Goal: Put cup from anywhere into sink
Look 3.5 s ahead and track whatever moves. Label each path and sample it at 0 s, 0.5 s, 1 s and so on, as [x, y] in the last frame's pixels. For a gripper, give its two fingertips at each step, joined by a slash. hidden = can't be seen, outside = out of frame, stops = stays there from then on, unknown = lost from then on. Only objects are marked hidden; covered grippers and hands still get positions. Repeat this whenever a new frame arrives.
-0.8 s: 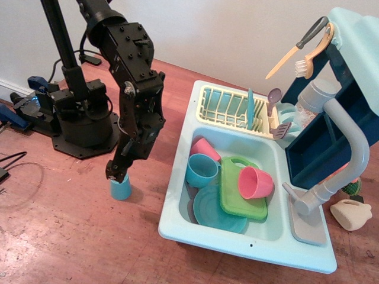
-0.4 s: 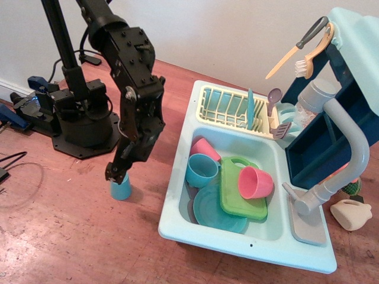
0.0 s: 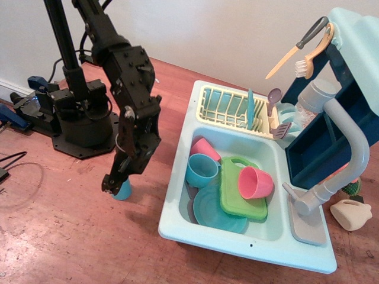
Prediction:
small blue tumbler cup: [120, 184] [118, 188] [117, 191] [123, 185] [149, 142] [178, 157] [207, 172] [230, 183]
black robot gripper: [109, 192]/[119, 176] [106, 199]/[116, 184] [104, 204]/[113, 189] [110, 198]/[119, 183] [135, 153]/[143, 140] [162, 158]/[171, 140] [188, 163]/[198, 141] [210, 166]/[220, 142]

